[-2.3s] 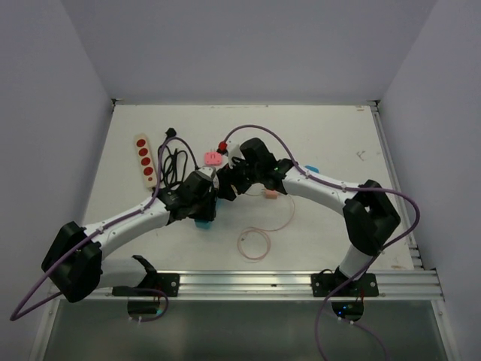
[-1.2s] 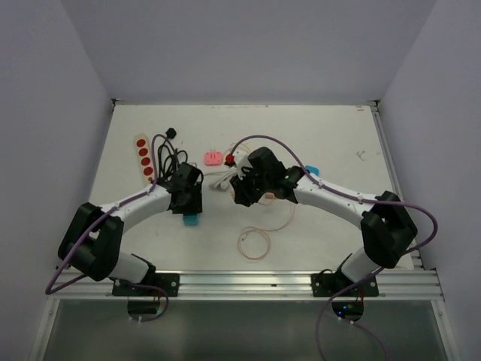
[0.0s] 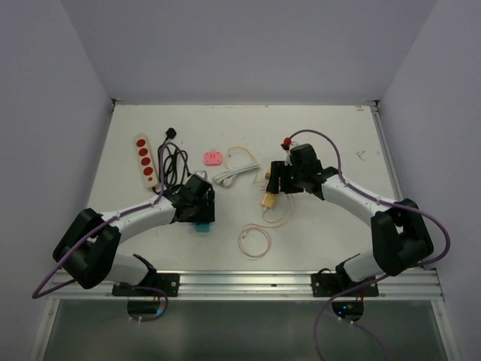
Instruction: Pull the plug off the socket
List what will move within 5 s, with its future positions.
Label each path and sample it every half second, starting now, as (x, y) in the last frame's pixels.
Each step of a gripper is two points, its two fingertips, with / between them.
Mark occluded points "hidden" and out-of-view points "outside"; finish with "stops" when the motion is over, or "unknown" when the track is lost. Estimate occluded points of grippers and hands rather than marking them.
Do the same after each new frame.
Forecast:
teal power strip: (203, 211) (203, 211) (203, 211) (203, 211) (204, 211) (205, 206) (207, 199) (211, 199) (215, 195) stops
white cube adapter: hidden hidden (204, 190) (204, 190) (204, 190) (203, 186) (203, 181) (206, 181) (209, 177) stops
yellow charger plug: (268, 200) (258, 203) (258, 203) hidden hidden hidden hidden hidden (258, 205) stops
robot's left gripper: (194, 218)/(213, 217) (192, 199)/(218, 197) (190, 193)/(215, 191) (195, 192)/(211, 190) (195, 193)/(212, 190) (195, 189)/(212, 185) (194, 183)/(210, 178) (196, 183)/(212, 177) (198, 179)/(213, 172) (197, 179)/(212, 172) (194, 177)/(209, 170)
robot's right gripper: (267, 189)/(282, 188) (262, 186)/(280, 183) (239, 199)/(256, 198) (214, 212)/(228, 212) (206, 214)/(218, 214) (203, 216)/(217, 217) (203, 212)/(214, 214) (209, 210)/(213, 211) (213, 207)/(218, 207) stops

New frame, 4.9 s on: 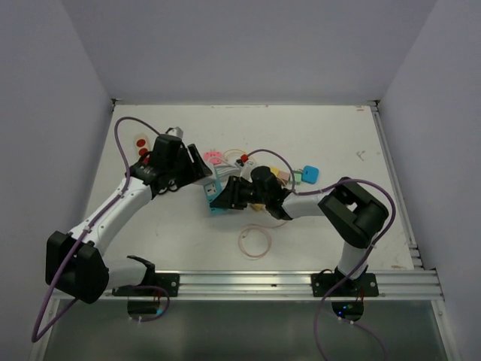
teal power strip: (214, 193) (217, 190) (218, 185) (223, 188) (223, 187) (226, 184) (225, 179) (228, 179) (240, 185) (246, 182) (246, 172)
white cube adapter: (205, 175) (210, 174) (208, 170) (215, 172) (213, 172) (216, 169) (214, 163) (216, 163) (200, 151) (194, 163) (204, 172)
bundled white cord: (235, 168) (237, 165) (238, 163) (240, 162) (241, 162) (244, 160) (244, 158) (246, 158) (257, 153) (262, 151) (263, 148)
robot's left gripper: (194, 178)/(208, 171) (201, 177)/(217, 172) (198, 171)/(213, 166) (206, 176)/(221, 171) (201, 173)/(215, 166) (208, 171)/(224, 165) (201, 168)/(215, 161) (208, 165)/(224, 160) (178, 146)/(192, 138) (186, 167)/(200, 162) (200, 176)/(216, 174)
robot's right gripper: (214, 205)/(218, 205) (217, 204)/(222, 205) (219, 200)/(225, 201) (224, 201)/(230, 203) (224, 199)/(230, 200) (227, 196)/(234, 198) (226, 192)/(232, 194) (228, 191)/(235, 193) (243, 200)/(249, 202) (245, 193)/(250, 195) (245, 185)/(250, 187)

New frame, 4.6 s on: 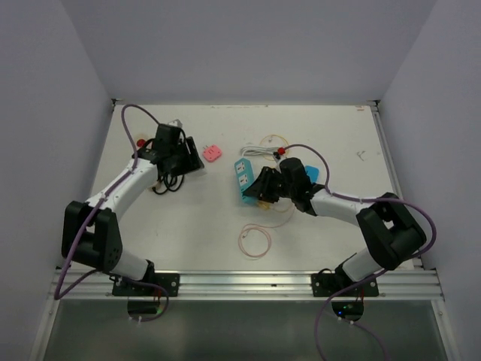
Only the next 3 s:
teal power strip: (246, 180) (246, 171) (243, 163) (241, 158) stops
white cube adapter: (195, 167) (206, 172) (207, 184) (204, 192) stops
bundled white cord: (262, 151) (263, 147) (265, 142) (266, 137) stops
robot's left gripper: (188, 171)/(203, 165) (201, 176)/(217, 173) (196, 179)/(216, 177) (189, 185)/(213, 179) (178, 174)/(204, 169) (134, 159)/(164, 152) (83, 189)/(113, 176)
robot's right gripper: (244, 193)/(250, 195) (245, 182)/(250, 184) (242, 179)/(247, 181) (238, 165)/(243, 168) (238, 153)/(257, 162) (275, 140)/(299, 142) (353, 177)/(384, 179)

